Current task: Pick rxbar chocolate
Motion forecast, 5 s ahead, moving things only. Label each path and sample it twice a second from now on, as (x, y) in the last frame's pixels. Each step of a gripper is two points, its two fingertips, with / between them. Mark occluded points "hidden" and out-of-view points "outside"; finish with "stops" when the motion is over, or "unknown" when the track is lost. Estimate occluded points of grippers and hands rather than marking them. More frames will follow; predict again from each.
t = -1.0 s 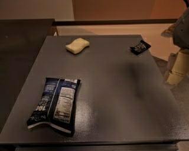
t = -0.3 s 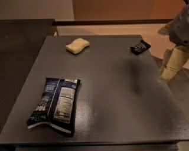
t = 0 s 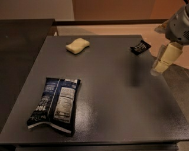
robot gripper: (154, 73)/(156, 30) (145, 65)/(152, 29) (141, 61)/(151, 30) (138, 59)/(151, 34) (136, 58)/(152, 37) (135, 56)/(152, 36) (134, 54)/(153, 35) (133, 54)/(151, 36) (132, 55)/(150, 38) (133, 53)/(145, 40) (135, 49)/(141, 42)

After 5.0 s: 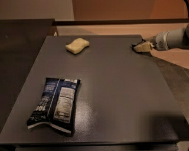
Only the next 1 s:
black rxbar chocolate bar: (141, 46) (141, 43) (138, 39)
robot gripper: (135, 49)/(141, 42) (135, 46)/(140, 39) (132, 43)/(138, 35)

